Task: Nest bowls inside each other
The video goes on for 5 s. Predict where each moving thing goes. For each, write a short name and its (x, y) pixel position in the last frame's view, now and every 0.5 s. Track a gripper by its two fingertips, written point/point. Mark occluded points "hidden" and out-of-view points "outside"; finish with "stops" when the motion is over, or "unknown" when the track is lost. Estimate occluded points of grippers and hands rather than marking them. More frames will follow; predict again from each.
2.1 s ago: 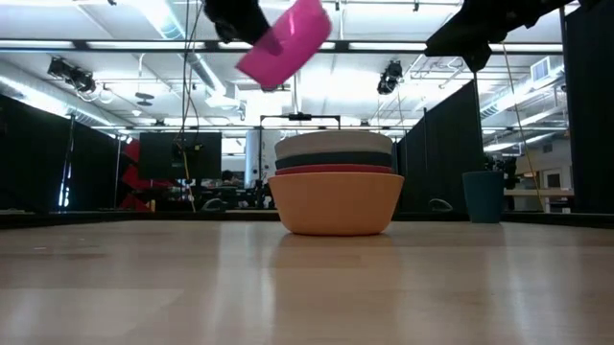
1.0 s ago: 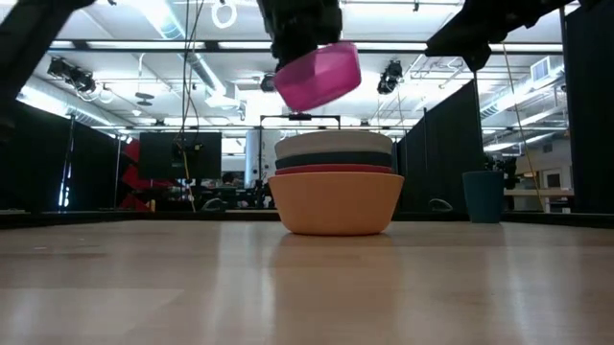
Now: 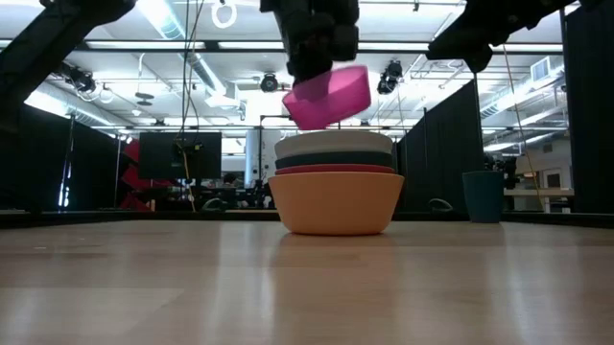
robot's left gripper: (326, 118)/(326, 118) (325, 149)/(325, 149) (323, 178)/(323, 178) (323, 185)/(323, 185) (328, 184)/(329, 180) (351, 149)/(353, 139) (346, 138)/(345, 123) (365, 98)/(368, 93) (353, 85)/(356, 84) (366, 69)/(369, 67) (369, 82)/(372, 80)
robot's right gripper: (429, 50)/(428, 57) (431, 54)/(429, 60) (431, 54)/(430, 60) (431, 54)/(430, 60) (431, 54)/(429, 61) (431, 54)/(429, 61) (433, 58)/(432, 64) (439, 66)/(437, 72) (442, 71)/(440, 76) (440, 70)/(439, 75) (435, 64)/(434, 70)

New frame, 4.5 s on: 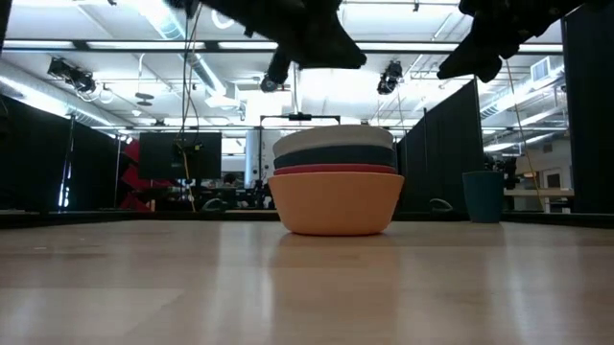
robot's left gripper: (366, 69)/(369, 67) (369, 82)/(372, 80) (379, 96)/(382, 94) (381, 109)/(382, 109) (379, 121)/(379, 121) (384, 112)/(384, 112) (392, 84)/(392, 84) (373, 28)/(373, 28) (287, 35)/(287, 35) (260, 39)/(260, 39) (260, 44)/(260, 44)
robot's right gripper: (440, 70)/(439, 75) (435, 64)/(434, 70) (433, 61)/(432, 66) (432, 59)/(431, 65) (432, 59)/(431, 64) (430, 56)/(429, 62) (430, 55)/(429, 61) (428, 62)/(429, 66) (453, 67)/(455, 68) (467, 103)/(467, 103) (466, 121)/(468, 121)

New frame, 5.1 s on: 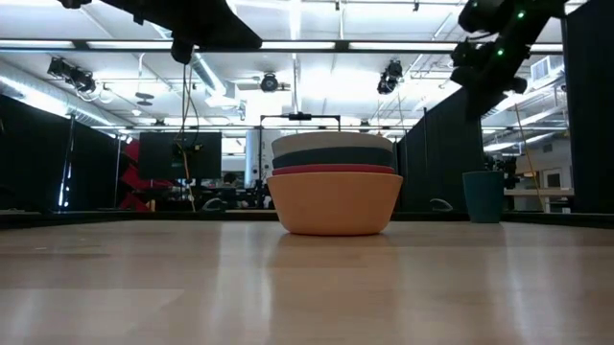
dark teal cup: (484, 196) (484, 196) (484, 196) (488, 196) (476, 168) (456, 104) (456, 87) (455, 128) (453, 154) (448, 162) (446, 169)
robot's right gripper: (466, 124)/(468, 124) (473, 156)/(482, 154) (476, 176)/(486, 173) (478, 184)/(482, 183) (477, 168)/(477, 168) (448, 77)/(448, 77) (480, 64)/(480, 64) (472, 113)/(472, 113) (457, 131)/(457, 131) (450, 142)/(450, 142) (453, 152)/(453, 152)

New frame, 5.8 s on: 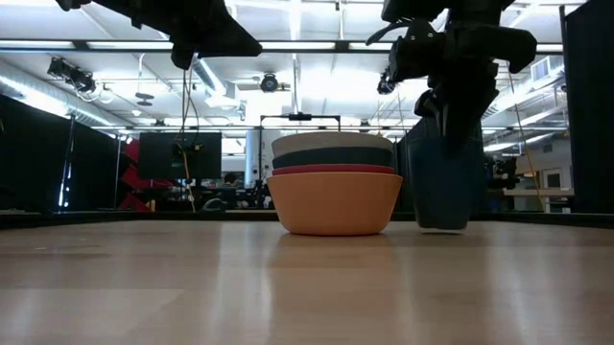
robot's left gripper: (259, 52)/(260, 50) (259, 52)/(260, 51) (261, 43)/(262, 41) outside outside outside outside (142, 17)/(142, 17) (143, 26)/(143, 26) (143, 36)/(143, 36) (145, 46)/(145, 46)
robot's right gripper: (450, 154)/(449, 155) (450, 152)/(446, 155) (431, 115)/(427, 118) (428, 48)/(428, 48) outside outside outside (494, 11)/(494, 11) (489, 30)/(489, 30) (486, 49)/(486, 49) (481, 65)/(481, 65)

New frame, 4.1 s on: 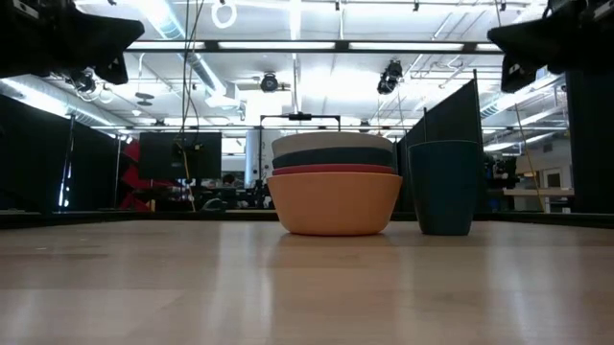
robot's left gripper: (143, 27)/(143, 27) (144, 39)/(144, 39) (145, 47)/(145, 47) (151, 56)/(151, 56) (158, 86)/(158, 86) (159, 90)/(159, 90) (159, 86)/(159, 86) stops
robot's right gripper: (488, 35)/(488, 35) (485, 52)/(485, 52) (480, 69)/(480, 69) (474, 79)/(474, 79) (474, 105)/(474, 105) stops

